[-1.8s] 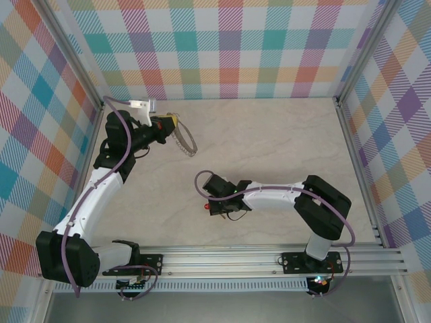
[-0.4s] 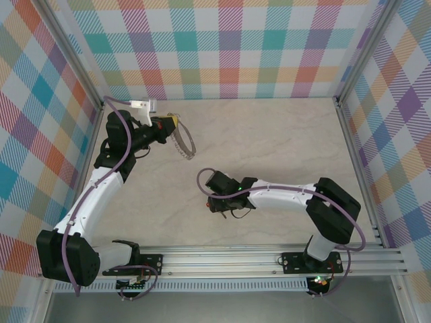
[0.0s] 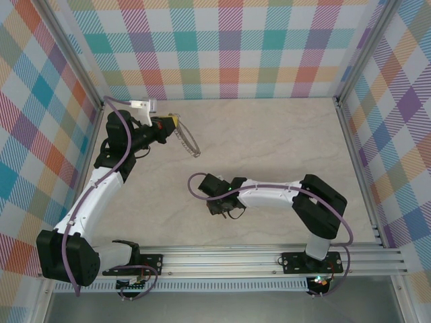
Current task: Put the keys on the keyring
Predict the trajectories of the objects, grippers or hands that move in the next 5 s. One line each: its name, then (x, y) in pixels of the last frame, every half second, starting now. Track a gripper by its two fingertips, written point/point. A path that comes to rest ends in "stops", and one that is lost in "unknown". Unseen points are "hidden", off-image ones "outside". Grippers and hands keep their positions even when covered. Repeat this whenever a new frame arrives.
large metal keyring: (186, 136) (185, 137) (182, 138) (183, 138) (184, 138) (185, 138) (196, 142) (219, 151) (231, 157) (235, 160) (234, 160)
key with red tag: (215, 209) (215, 209) (215, 209) (214, 209) hidden hidden hidden (242, 160) (245, 150) stops
robot's left gripper: (175, 118)/(175, 118) (175, 118)/(175, 118) (175, 118)/(175, 118) (175, 118)/(175, 118) (175, 118)/(175, 118) (175, 118)/(175, 118) (190, 122)/(190, 122) (216, 137)/(216, 137) (231, 143)/(231, 143) (235, 141)/(235, 141) (238, 143)/(238, 143)
robot's right gripper: (214, 206)/(223, 203) (214, 208)/(222, 204) (215, 208)/(221, 205) (216, 205)/(218, 204) (217, 204)/(217, 204) (221, 203)/(221, 203) (229, 181)/(229, 181) (249, 154)/(249, 154) (248, 144)/(248, 144) stops

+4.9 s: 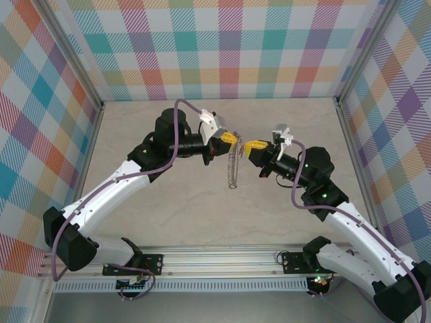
key with red tag: (242, 149) (242, 149) (243, 148) (242, 148) (241, 149) (241, 149) (240, 149) (238, 146) (238, 145) (236, 144) (233, 143)
robot's left gripper: (237, 141)/(237, 141) (240, 144)/(240, 145) (241, 143)/(241, 144) (239, 142)/(239, 142) (237, 141)/(237, 141) (236, 140)/(236, 140) (235, 139)/(235, 139) (235, 137)/(235, 137) (235, 136)/(235, 136) (232, 134)/(232, 134) (228, 131)/(228, 131)
robot's right gripper: (246, 145)/(246, 145) (245, 142)/(245, 142) (247, 141)/(247, 141) (249, 141)/(249, 141) (245, 143)/(245, 143) (246, 143)/(246, 143) (246, 142)/(246, 142) (241, 148)/(245, 144) (248, 145)/(253, 140) (242, 139)/(248, 133) (244, 135)/(248, 130)

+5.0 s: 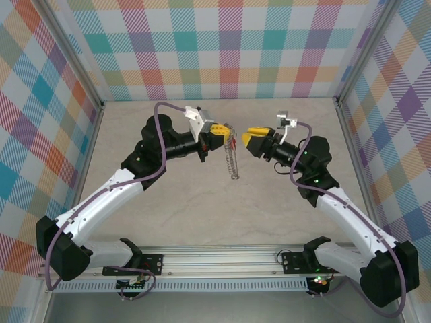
robot's left gripper: (228, 131)/(228, 131) (228, 131)/(228, 131) (229, 131)/(229, 131) (230, 132)/(230, 132) (230, 132)/(230, 132) (230, 131)/(230, 131) (231, 131)/(231, 131) (231, 130)/(231, 130) (230, 130)/(231, 130) (230, 130)/(230, 131) (217, 126)/(221, 133)
robot's right gripper: (244, 135)/(248, 130) (240, 134)/(243, 129) (239, 133)/(241, 128) (239, 132)/(240, 128) (237, 132)/(238, 129) (236, 133)/(236, 130) (236, 133)/(236, 131) (237, 134)/(237, 131) (234, 134)/(234, 134) (235, 135)/(235, 135) (233, 137)/(233, 137)

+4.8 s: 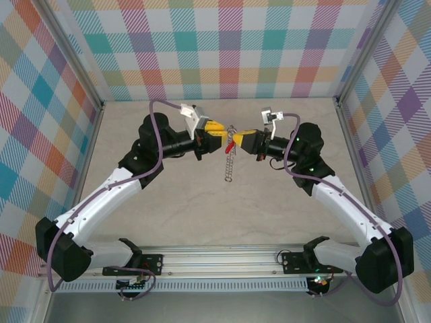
large metal keyring: (230, 154) (228, 157) (226, 160) (224, 163) (225, 161) (225, 160) (225, 159) (228, 145) (228, 147) (227, 145) (224, 142)
key with red tag: (230, 146) (230, 148) (229, 151) (229, 153) (229, 152) (229, 152) (229, 150) (227, 139) (230, 134) stops
robot's left gripper: (223, 127)/(226, 133) (213, 122)/(218, 130) (221, 135)/(223, 141) (224, 137)/(225, 142) (225, 139)/(225, 140) (225, 140)/(225, 143) (226, 140)/(226, 140) (226, 129)/(226, 129) (225, 125)/(225, 125) stops
robot's right gripper: (234, 137)/(234, 137) (231, 142)/(231, 142) (229, 144)/(229, 144) (229, 145)/(229, 145) (228, 144)/(228, 144) (229, 143)/(229, 143) (230, 141)/(230, 141) (231, 144)/(234, 139) (232, 137)/(235, 133) (228, 137)/(231, 133) (228, 134)/(228, 134)

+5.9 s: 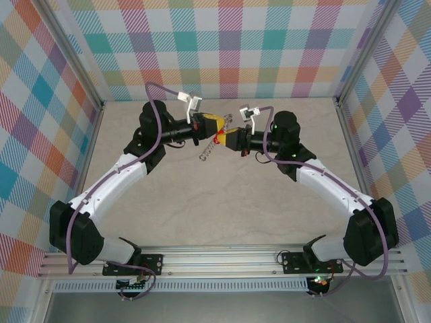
large metal keyring: (216, 137) (227, 143) (224, 142) (221, 141) (221, 140) (221, 140) (222, 140) (215, 146) (220, 149) (226, 152) (225, 152)
key with red tag: (219, 136) (226, 136) (225, 134) (224, 133) (224, 133) (223, 133) (222, 133) (223, 137) (228, 141) (232, 142) (232, 142)
robot's left gripper: (224, 121)/(224, 122) (224, 120)/(224, 120) (222, 122)/(222, 122) (220, 120)/(220, 120) (220, 120)/(220, 120) (220, 120)/(220, 120) (220, 119)/(220, 119) (215, 113)/(220, 119) (220, 120)/(222, 127) (222, 127)/(224, 134) (224, 129)/(226, 134)
robot's right gripper: (218, 138)/(218, 138) (231, 145)/(234, 140) (233, 126)/(236, 123) (229, 122)/(231, 120) (225, 122)/(227, 120) (222, 121)/(223, 120) (222, 120)/(222, 120) (222, 125)/(222, 125) (231, 130)/(231, 130) stops

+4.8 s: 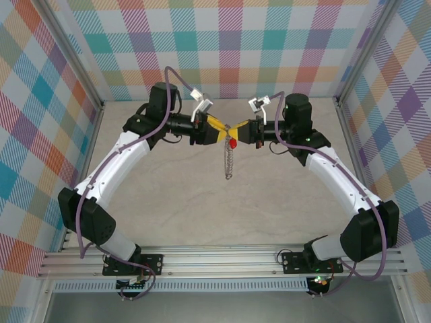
large metal keyring: (228, 152) (220, 151) (225, 152) (225, 152) (225, 152) (224, 141) (223, 133) (226, 140) (224, 139) (221, 142) (221, 143)
key with red tag: (233, 142) (232, 142) (232, 142) (232, 142) (232, 141) (230, 135) (228, 130) stops
robot's left gripper: (223, 128)/(225, 134) (225, 127)/(226, 132) (225, 127)/(226, 131) (226, 128)/(226, 130) (226, 129)/(226, 129) (226, 125)/(226, 125) (225, 116)/(225, 116) stops
robot's right gripper: (229, 133)/(229, 132) (229, 131)/(229, 131) (229, 131)/(229, 131) (229, 131)/(229, 131) (229, 131)/(229, 131) (229, 133)/(230, 129) (232, 131)/(234, 127) (234, 127)/(236, 123) (237, 126)/(239, 122) (229, 130)/(231, 127) (229, 132)/(229, 132)

